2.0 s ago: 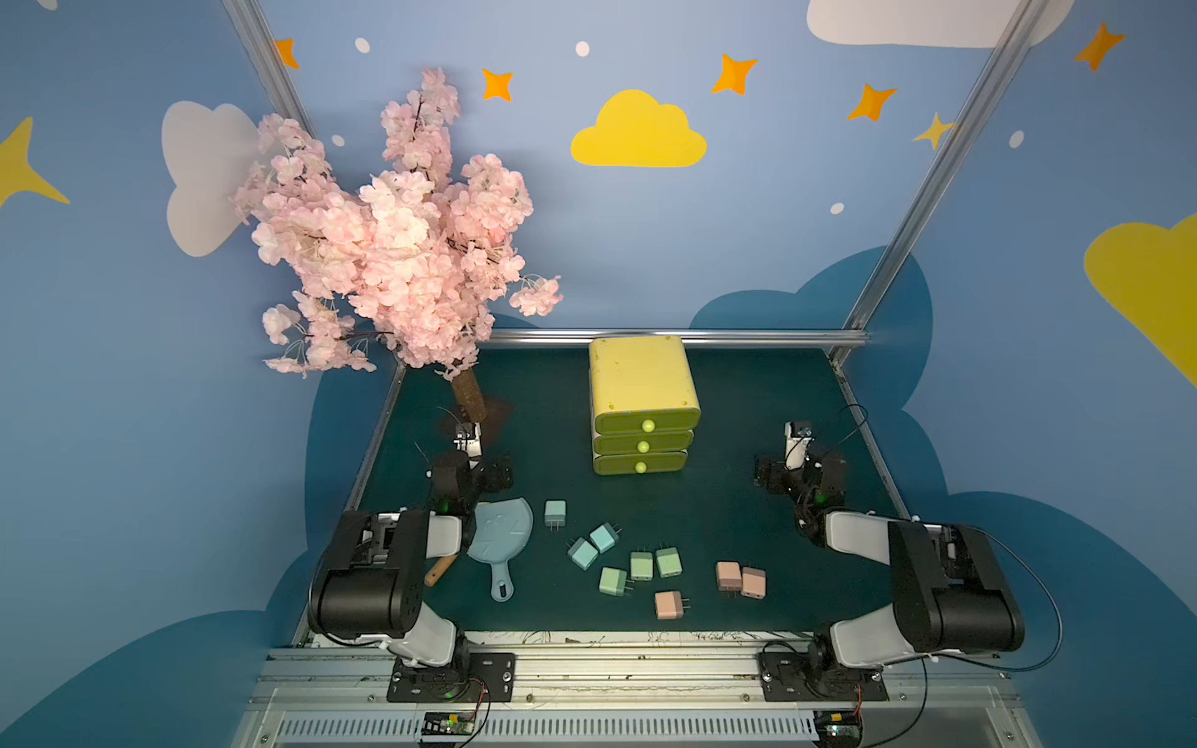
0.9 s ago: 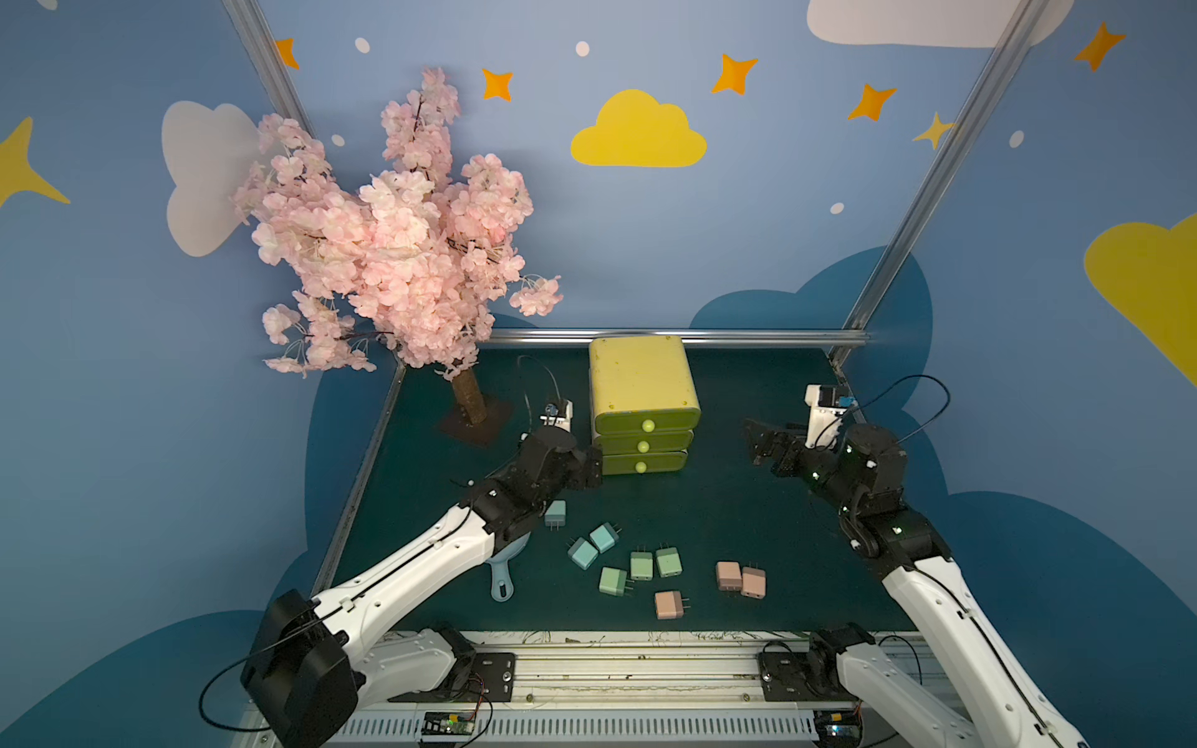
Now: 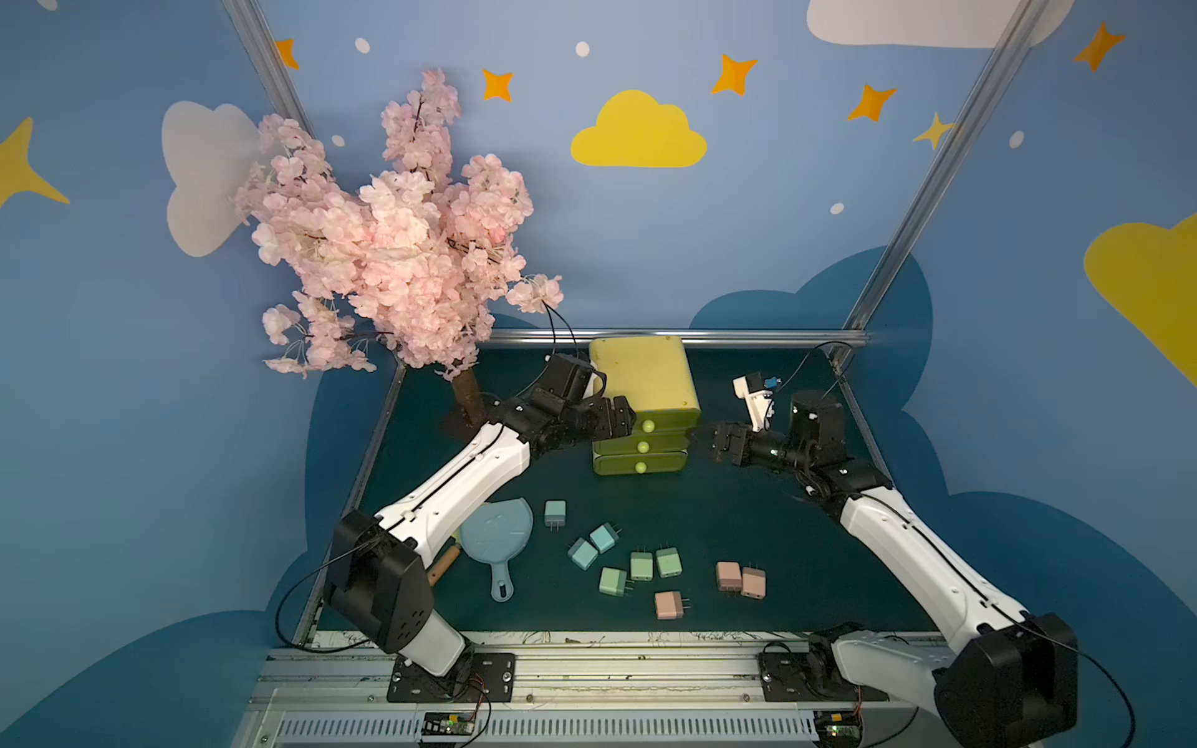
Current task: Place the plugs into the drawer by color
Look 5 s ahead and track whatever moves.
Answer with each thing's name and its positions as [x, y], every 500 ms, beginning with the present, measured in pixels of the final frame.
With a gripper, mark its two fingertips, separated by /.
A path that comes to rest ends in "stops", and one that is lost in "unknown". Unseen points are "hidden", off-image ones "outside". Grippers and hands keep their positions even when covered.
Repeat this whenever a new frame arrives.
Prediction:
yellow-green drawer cabinet: [643, 402] [651, 402] [664, 393] [668, 389] [668, 385] stops
green top drawer: [643, 389] [651, 389] [666, 380] [670, 374] [670, 370] [671, 363] [671, 363] [673, 366] [676, 377] [680, 391] [683, 402]
green middle drawer: [641, 411] [647, 411] [660, 402] [664, 396] [664, 393] stops
left gripper: [628, 402]/[632, 432] [640, 396]/[643, 424] [655, 383]/[658, 411] [658, 367]/[662, 395] [653, 363]/[656, 391] [655, 346]/[658, 376] stops
right gripper: [716, 458]/[714, 428] [694, 445]/[692, 423] [686, 423]/[686, 404] [686, 411]/[686, 395] [686, 404]/[688, 389] [685, 400]/[690, 387] [689, 396]/[693, 384] [686, 400]/[689, 393] [689, 414]/[693, 406] [693, 435]/[699, 424] [704, 443]/[711, 427]

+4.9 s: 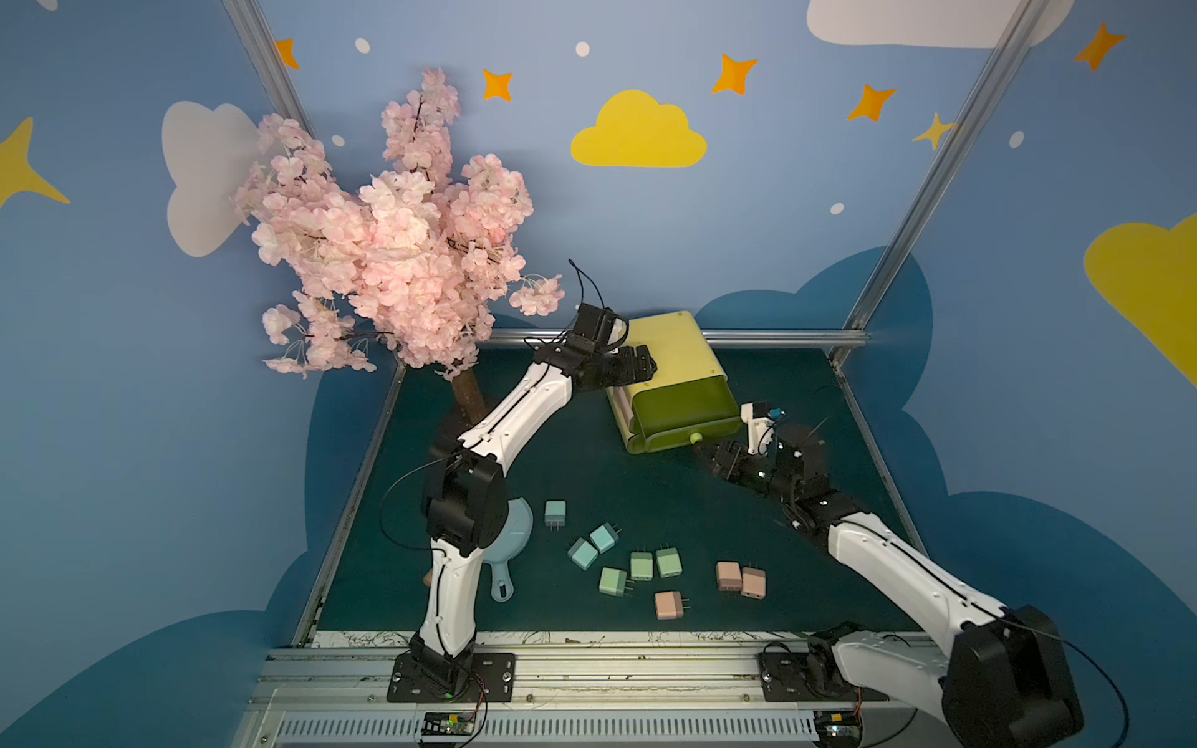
blue plug: [556, 512] [556, 512] [556, 512] [556, 512] [556, 512] [556, 512] [556, 512] [554, 511] [554, 510] [556, 509] [596, 492]
right gripper: [696, 453]/[703, 439] [739, 404]/[744, 380] [728, 398]/[733, 378] [713, 412]/[715, 391] [647, 485]/[652, 465] [571, 533]/[580, 514] [547, 525]/[558, 506] [552, 525]/[562, 506] [553, 524]/[563, 506] [552, 520]/[563, 503] [593, 507]/[605, 489]

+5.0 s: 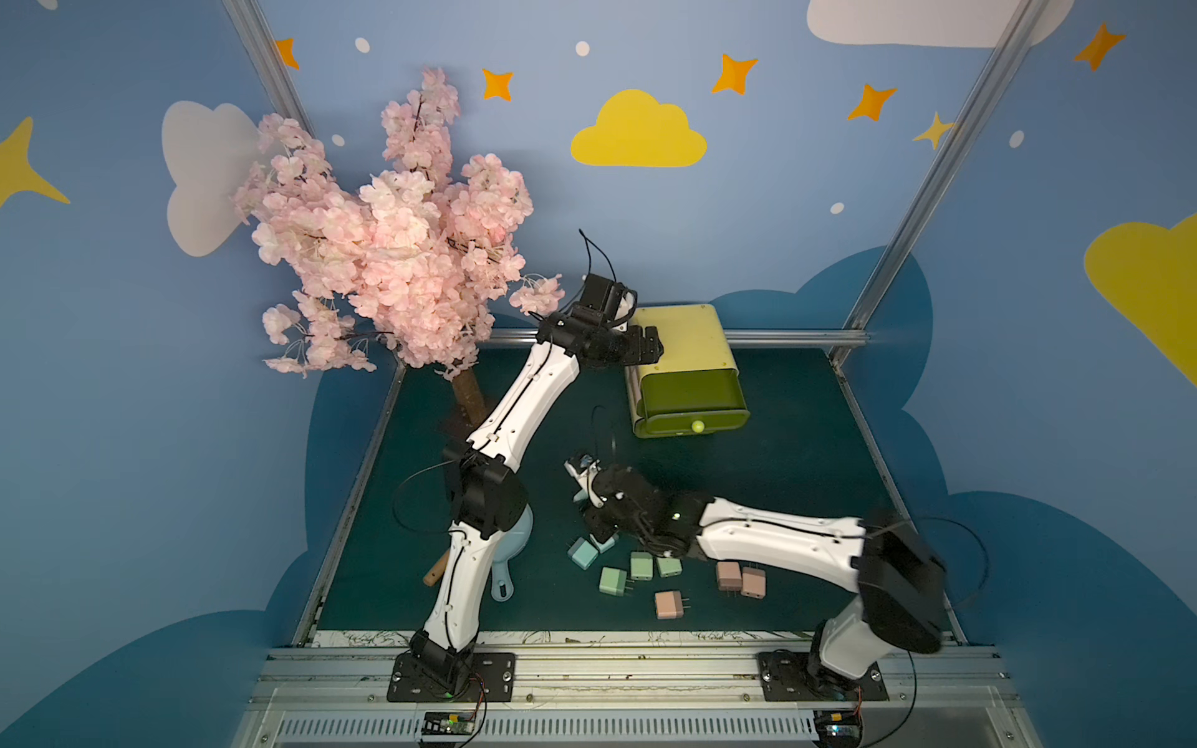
blue plug: [585, 497] [716, 425] [697, 398] [680, 384] [665, 392] [658, 402] stops
blue plug: [584, 554] [584, 554] [584, 554] [584, 554] [584, 554] [584, 554] [584, 554] [584, 554] [584, 554] [609, 513] [636, 470]
right gripper: [584, 512]/[595, 494] [707, 440]/[724, 427] [690, 413]/[698, 393] [674, 397]/[676, 374] [657, 399]/[659, 377] [647, 389]/[652, 365] [630, 514]/[644, 493] [588, 551]/[602, 532] [575, 559]/[589, 544] [602, 523]/[617, 507] [632, 484]/[647, 467]

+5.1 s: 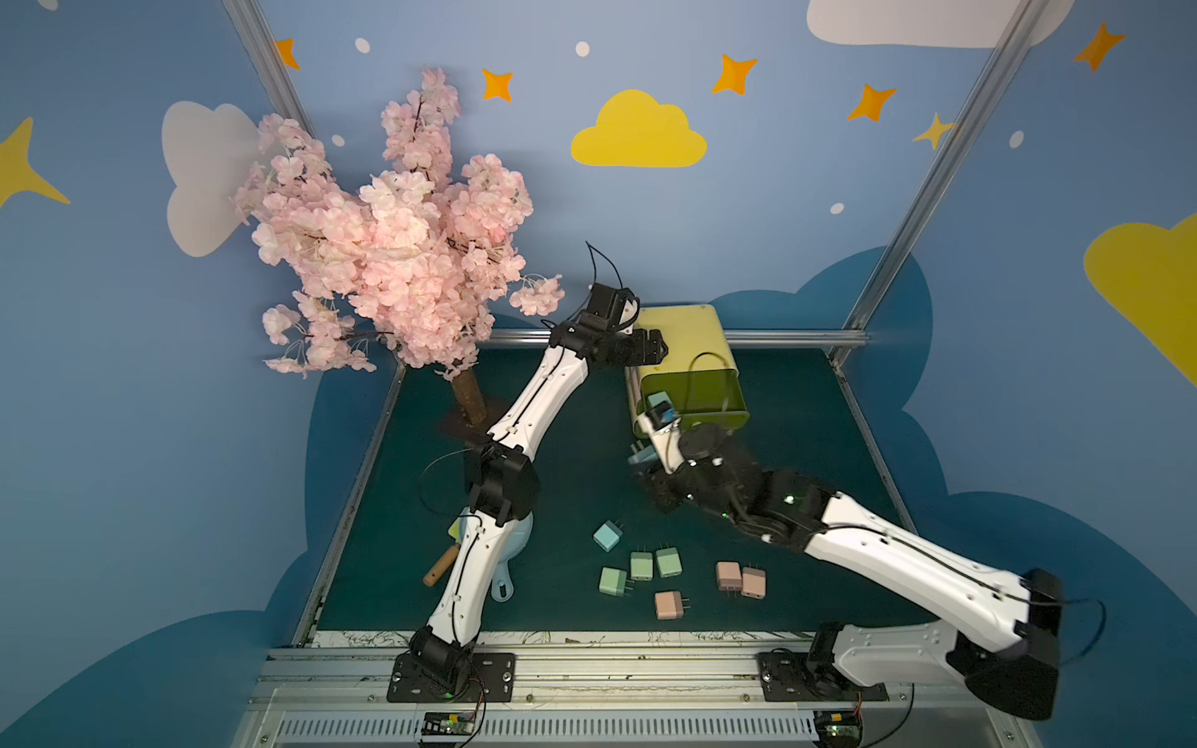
blue plug: [643, 458] [693, 397] [691, 396] [685, 406] stops
blue plug: [608, 535] [608, 535] [608, 535] [608, 535] [608, 535] [608, 535] [608, 535] hidden hidden hidden [701, 448]
right gripper: [640, 473]/[655, 456] [690, 411]/[692, 386] [686, 404]/[686, 380] [675, 409]/[676, 385] [650, 481]/[664, 460] [604, 548]/[617, 527] [600, 552]/[613, 531] [587, 548]/[604, 531] [584, 539]/[602, 526] [609, 523]/[626, 509] [697, 464]/[711, 446]

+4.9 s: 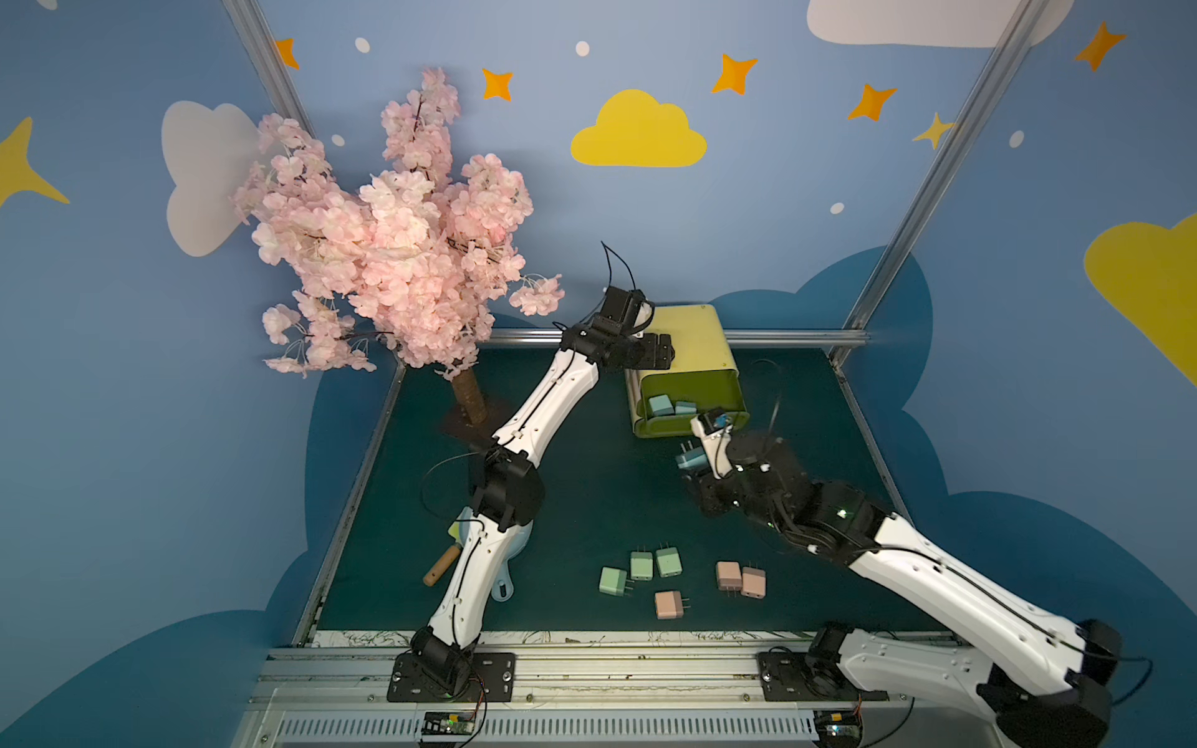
green top drawer: [688, 393] [688, 393] [688, 393] [688, 393] [688, 393] [688, 393] [688, 390] [688, 377] [686, 361] stops
blue plug: [692, 460] [739, 398] [733, 400] [727, 402] [722, 406] [718, 410] [718, 410] hidden hidden hidden hidden
right gripper: [688, 477]/[705, 460] [733, 415]/[735, 389] [729, 414]/[730, 389] [725, 413]/[725, 389] [707, 454]/[712, 433] [691, 489]/[699, 470] [691, 458]/[694, 439] [685, 432]/[687, 413] [681, 412]/[683, 394] [688, 417]/[690, 400] [697, 418]/[701, 403]

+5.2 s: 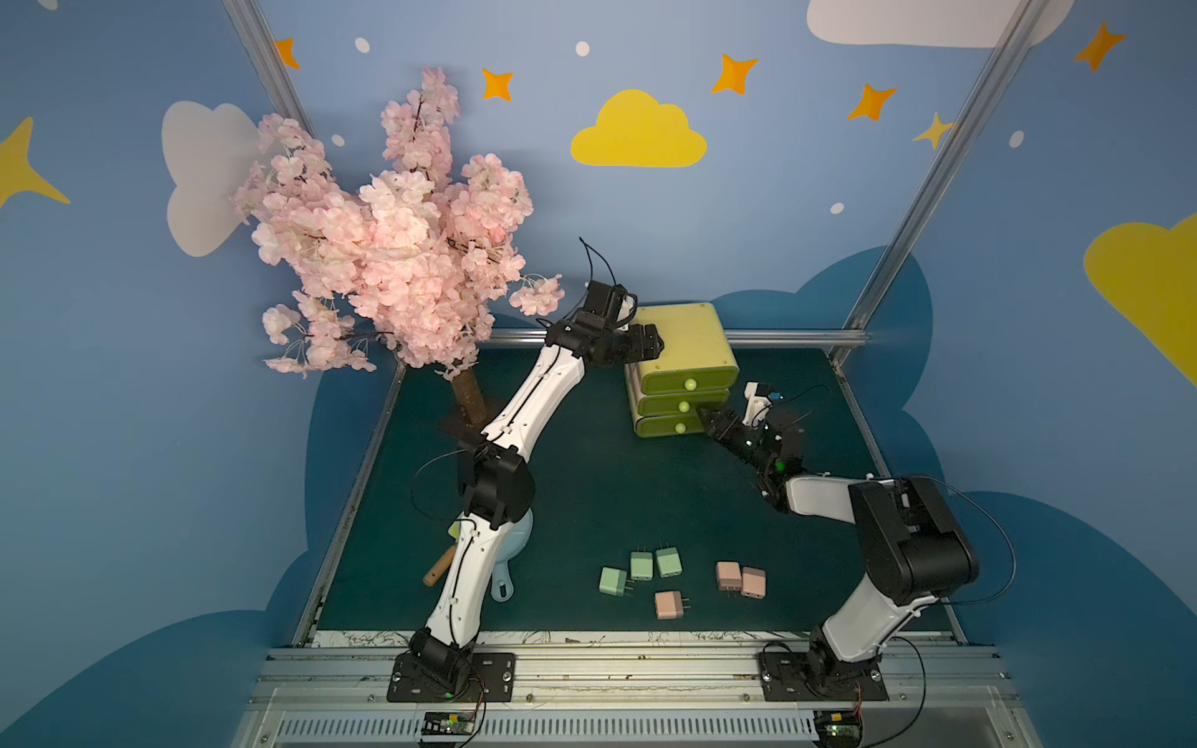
green middle drawer: [679, 378] [679, 378] [679, 378] [679, 376] [679, 376] [681, 389] [682, 401] [683, 412] [685, 423] stops
right gripper: [700, 419]/[705, 404] [690, 411]/[698, 400] [686, 411]/[692, 400] [685, 410]/[690, 400] [679, 410]/[685, 400] [683, 423]/[688, 413] [685, 436]/[690, 427] [687, 450]/[692, 441] [688, 467]/[693, 457] [682, 509]/[687, 492] [664, 572]/[675, 552]

